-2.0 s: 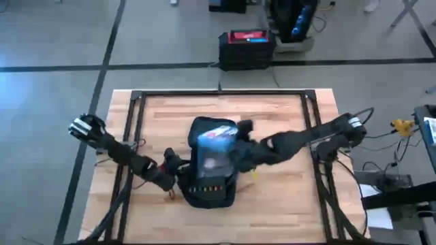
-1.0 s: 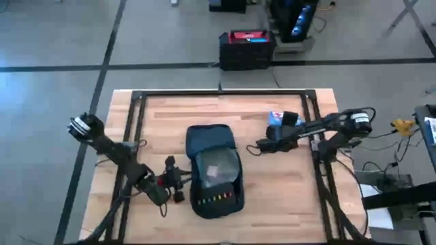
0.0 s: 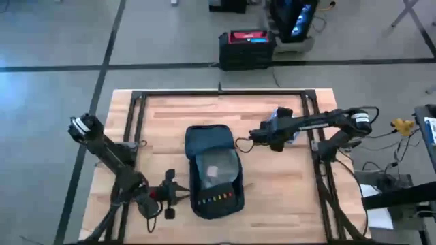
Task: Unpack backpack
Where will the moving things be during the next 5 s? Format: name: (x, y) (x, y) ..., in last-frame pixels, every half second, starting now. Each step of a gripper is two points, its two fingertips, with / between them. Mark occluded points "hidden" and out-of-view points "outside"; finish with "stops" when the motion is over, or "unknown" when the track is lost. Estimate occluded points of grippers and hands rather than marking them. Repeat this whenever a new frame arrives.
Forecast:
dark blue backpack: (215, 171) (214, 171) (214, 171) (215, 165) (217, 156) (212, 153) (202, 154) (197, 155) stops
black case with coloured markings: (215, 195) (215, 195) (215, 195) (214, 188) (213, 177) (221, 156) (234, 130) (246, 113) (257, 110) stops
translucent zip pouch with blue trim: (217, 171) (217, 171) (217, 171) (219, 166) (221, 157) (216, 157) (205, 162) (199, 165) stops
robot's left gripper: (191, 191)/(191, 195) (192, 212)/(191, 216) (208, 223)/(206, 227) (213, 202)/(212, 206) (214, 190)/(214, 194) (198, 179)/(199, 182) (179, 179)/(180, 182) (182, 201)/(183, 205) (185, 204)/(185, 209) stops
robot's right gripper: (279, 134)/(282, 120) (240, 166)/(243, 151) (227, 185)/(230, 172) (221, 192)/(224, 180) (218, 189)/(220, 181) (219, 177)/(220, 169) (239, 138)/(244, 130) (244, 116)/(250, 111) (254, 115)/(261, 113) (259, 111)/(265, 110) (258, 113)/(265, 111)

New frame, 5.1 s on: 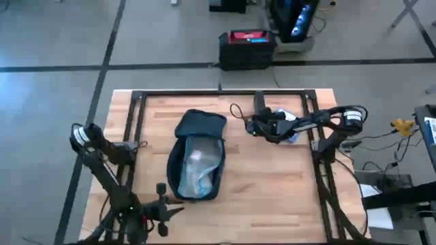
translucent zip pouch with blue trim: (200, 165) (200, 165) (200, 165) (201, 165) (200, 165) (199, 165) (200, 164) (202, 163) (203, 162) (202, 159) (200, 154)
robot's left gripper: (185, 203)/(185, 207) (185, 203)/(185, 207) (184, 198)/(185, 202) (193, 187)/(194, 191) (193, 190)/(194, 194) (194, 188)/(195, 192) stops
robot's right gripper: (257, 112)/(266, 111) (255, 111)/(267, 108) (244, 121)/(257, 114) (211, 164)/(215, 148) (206, 166)/(208, 154) (206, 161)/(206, 160) (198, 155)/(198, 155) (205, 177)/(204, 172) (204, 178)/(201, 170) (199, 163)/(199, 163) (194, 149)/(194, 149)

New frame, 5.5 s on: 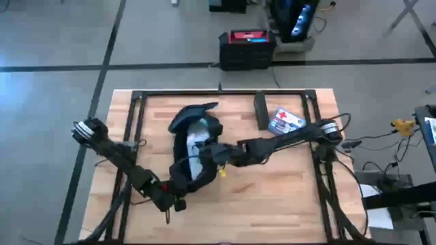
dark blue backpack: (196, 147) (210, 146) (208, 138) (211, 135) (221, 142) (232, 148) (238, 150) (236, 144) (221, 121) stops
translucent zip pouch with blue trim: (198, 148) (210, 151) (206, 144) (211, 154) (226, 158) (240, 161) (252, 168) (259, 179) (236, 168) (241, 176) (240, 176)
robot's left gripper: (195, 184)/(195, 188) (194, 183)/(195, 186) (194, 182)/(195, 186) (188, 167)/(190, 170) (187, 166)/(189, 169) (196, 174)/(198, 177) (196, 174)/(197, 177) (195, 173)/(197, 177) (195, 174)/(197, 177) (200, 176)/(202, 183) (211, 182)/(212, 190)
robot's right gripper: (195, 140)/(195, 140) (200, 155)/(200, 155) (191, 132)/(191, 132) (215, 145)/(215, 145) (219, 144)/(219, 144) (231, 128)/(231, 128) (262, 170)/(262, 170) (258, 177)/(258, 177) (223, 158)/(223, 158) (230, 177)/(230, 177) (230, 177)/(230, 177)

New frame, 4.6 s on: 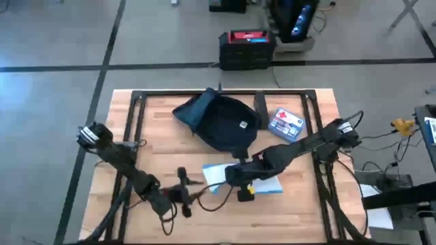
translucent zip pouch with blue trim: (242, 178) (240, 176) (237, 173) (234, 172) (229, 174) (225, 174) (221, 173) (217, 176) (211, 174) (205, 175) (200, 180)
robot's left gripper: (205, 184)/(206, 191) (213, 182)/(214, 189) (216, 184)/(216, 185) (212, 172)/(212, 172) (211, 175)/(211, 175) (208, 173)/(208, 173) (198, 171)/(198, 171) (195, 178)/(195, 178) (183, 176)/(183, 176) (165, 192)/(165, 192) (170, 189)/(170, 189)
robot's right gripper: (231, 177)/(231, 177) (230, 177)/(230, 177) (230, 176)/(230, 173) (223, 188)/(222, 177) (212, 182)/(215, 173) (217, 178)/(217, 178) (222, 182)/(222, 182) (228, 170)/(228, 170) (243, 162)/(243, 162) (251, 149)/(251, 149) (211, 187)/(211, 182)

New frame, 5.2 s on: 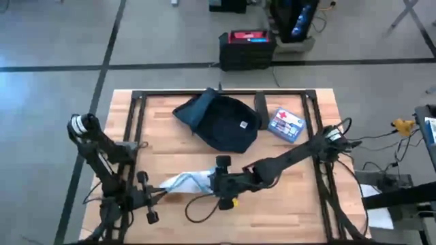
robot's right gripper: (209, 186)/(208, 178) (203, 190)/(202, 182) (202, 184)/(202, 184) (229, 180)/(229, 180) (251, 160)/(251, 160) (217, 191)/(217, 184) (211, 197)/(211, 186) (209, 192)/(208, 191) (221, 185)/(221, 185) (240, 186)/(240, 186) (254, 175)/(254, 175)

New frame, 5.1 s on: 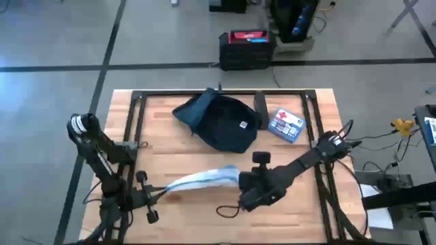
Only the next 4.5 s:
translucent zip pouch with blue trim: (206, 179) (210, 176) (208, 181) (207, 188) (209, 187) (207, 185) (201, 185) (196, 184) (197, 183) (198, 181)
robot's left gripper: (169, 188)/(169, 188) (169, 189)/(169, 189) (171, 192)/(171, 192) (178, 203)/(178, 203) (184, 189)/(184, 189) (184, 188)/(184, 188) (177, 206)/(177, 206) (179, 211)/(179, 212) (184, 196)/(183, 204) (182, 182)/(184, 191)
robot's right gripper: (255, 173)/(255, 173) (265, 154)/(265, 154) (251, 158)/(251, 158) (236, 168)/(236, 165) (225, 192)/(224, 178) (211, 211)/(208, 197) (228, 200)/(225, 188) (216, 187)/(214, 176) (214, 192)/(212, 181) (216, 195)/(212, 185)

